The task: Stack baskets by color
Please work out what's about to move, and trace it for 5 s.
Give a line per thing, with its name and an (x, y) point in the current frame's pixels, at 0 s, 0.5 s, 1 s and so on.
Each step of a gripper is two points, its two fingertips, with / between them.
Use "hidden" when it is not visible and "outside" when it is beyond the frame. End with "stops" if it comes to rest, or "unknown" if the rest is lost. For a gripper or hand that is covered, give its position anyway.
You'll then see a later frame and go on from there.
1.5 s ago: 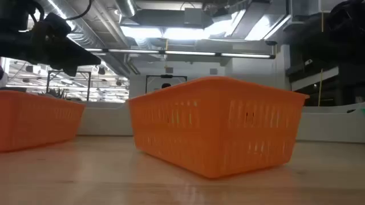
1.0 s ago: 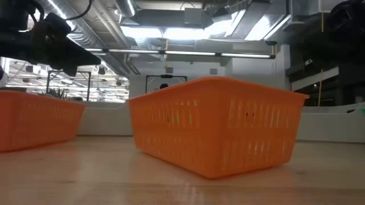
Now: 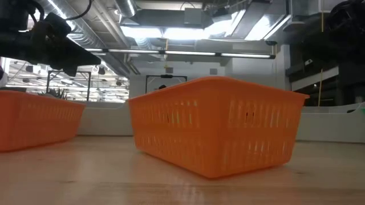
grey plastic bin: (334, 124) (334, 124) (334, 124) (334, 124) (334, 124) (334, 124) (334, 124) (291, 83) (237, 32) (212, 29) (205, 59)
robot's left gripper: (100, 60)/(100, 60) (100, 60)/(100, 60) (100, 59)/(100, 59) (102, 46)/(102, 46) (102, 47)/(102, 47) (102, 47)/(102, 47) (102, 49)/(102, 49) (102, 50)/(102, 50) (102, 50)/(102, 50) (102, 50)/(102, 50) (101, 56)/(101, 56)
robot's right gripper: (306, 41)/(298, 47) (306, 41)/(298, 47) (305, 37)/(298, 43) outside (298, 51)/(296, 56) (322, 109)/(318, 111) (321, 125)/(318, 124) (306, 134)/(306, 134) (227, 42)/(227, 42) (192, 34)/(192, 34) (197, 89)/(197, 89)

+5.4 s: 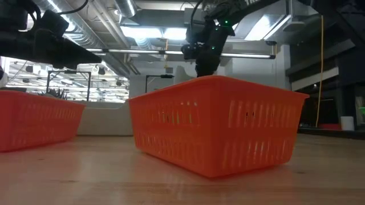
grey plastic bin: (104, 119) (104, 119) (104, 119) (104, 119) (104, 119) (109, 116) (130, 98) (151, 81) (164, 70) hidden hidden
robot's right gripper: (195, 91)/(195, 91) (196, 107)/(196, 107) (197, 107)/(197, 107) (177, 80)/(177, 81) (115, 56)/(115, 58) (113, 101)/(114, 100) (145, 119)/(145, 118) (163, 105)/(163, 105) (208, 63)/(208, 63) (223, 80)/(223, 80) (217, 98)/(217, 98)

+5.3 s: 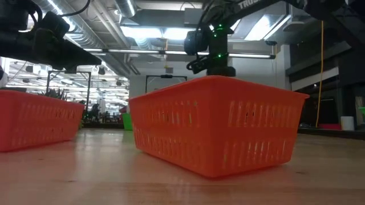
orange slotted plastic basket: (217, 125) (217, 125) (217, 125) (217, 125) (217, 125) (217, 125) (217, 125) (217, 125) (217, 125) (217, 125) (244, 126)
orange slotted plastic basket: (34, 120) (34, 120) (34, 120) (34, 120) (34, 120) (34, 120) (34, 120) (34, 120) (34, 120) (34, 120) (98, 122)
robot's left gripper: (101, 60)/(101, 60) (101, 60)/(101, 60) (101, 61)/(101, 61) (101, 60)/(101, 60) (101, 60)/(101, 60) (100, 61)/(100, 61) (100, 61)/(100, 61) (100, 35)/(100, 35) (114, 33)/(114, 33) (52, 48)/(52, 48) (97, 125)/(97, 125)
robot's right gripper: (219, 100)/(219, 100) (224, 101)/(224, 101) (224, 102)/(224, 101) (221, 90)/(221, 90) (219, 72)/(220, 74) (217, 59)/(216, 62) (265, 63)/(263, 68) (272, 78)/(271, 83) (272, 77)/(270, 82) (279, 75)/(276, 81) (278, 74)/(275, 80)

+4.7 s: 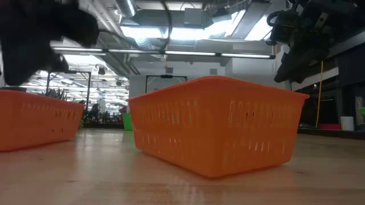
orange slotted plastic basket: (217, 125) (262, 127) stops
orange slotted plastic basket: (34, 120) (140, 123) (147, 123) (153, 123) (160, 124) stops
green slotted plastic basket: hidden (208, 123) hidden hidden hidden hidden (125, 122) stops
green slotted plastic basket: (364, 112) (364, 112) (364, 112) (364, 112) (364, 112) (364, 112) (364, 112) (363, 115) (347, 126) (297, 125) hidden
robot's left gripper: (13, 89)/(13, 89) (174, 102)/(174, 102) (156, 75)/(156, 75) (156, 51)/(156, 51) (214, 98)/(214, 98) (136, 110)/(136, 110) (132, 63)/(132, 63) (132, 53)/(132, 53) (132, 52)/(132, 52) (136, 52)/(136, 52) (137, 51)/(137, 51)
robot's right gripper: (279, 75)/(276, 81) (274, 69)/(271, 76) (278, 71)/(275, 79) (255, 32)/(252, 40) (277, 58)/(275, 65) (285, 57)/(282, 65) (315, 52)/(311, 63) outside outside (220, 103)/(224, 104) (229, 99)/(233, 100)

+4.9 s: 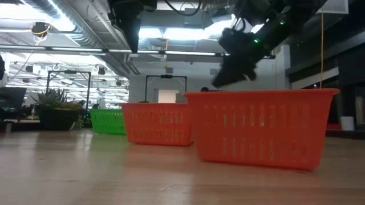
orange slotted plastic basket: (261, 128) (261, 128) (261, 128) (261, 128) (261, 127) (276, 127) (278, 126) (278, 126) (278, 126) hidden hidden
orange slotted plastic basket: (160, 124) (160, 124) (160, 124) (160, 124) (160, 124) (160, 124) (160, 124) (160, 124) (182, 124) (270, 127) (270, 127)
robot's left gripper: (137, 51)/(137, 51) (137, 51)/(137, 51) (142, 50)/(142, 50) (142, 50)/(142, 50) (143, 49)/(143, 49) (143, 49)/(143, 49) (138, 62)/(138, 62) (132, 69)/(132, 69) (159, 134)/(159, 134) (166, 74)/(166, 74) (134, 43)/(134, 43)
robot's right gripper: (212, 86)/(215, 88) (258, 103)/(262, 102) (233, 104)/(237, 105) (245, 62)/(241, 72) (253, 70)/(243, 78) (260, 141)/(256, 139) (286, 116)/(287, 111) (276, 99)/(277, 94) (286, 50)/(287, 50) (302, 59)/(302, 61) (333, 103)/(322, 101)

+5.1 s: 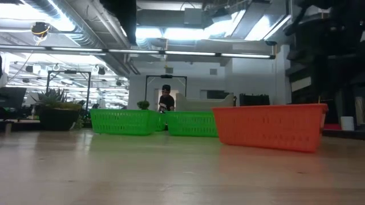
orange slotted plastic basket: hidden hidden hidden hidden (293, 92) (274, 72) (267, 89) (266, 102) (266, 105) (265, 107) (264, 108)
robot's right gripper: (328, 103)/(317, 101) (320, 106)/(308, 103) (328, 115)/(315, 112) (317, 129)/(305, 125) (303, 125)/(303, 125) (274, 72)/(274, 72) (262, 88)/(262, 88) (264, 104)/(264, 104) (265, 106)/(265, 105) (265, 106)/(264, 105) (268, 107)/(265, 105)

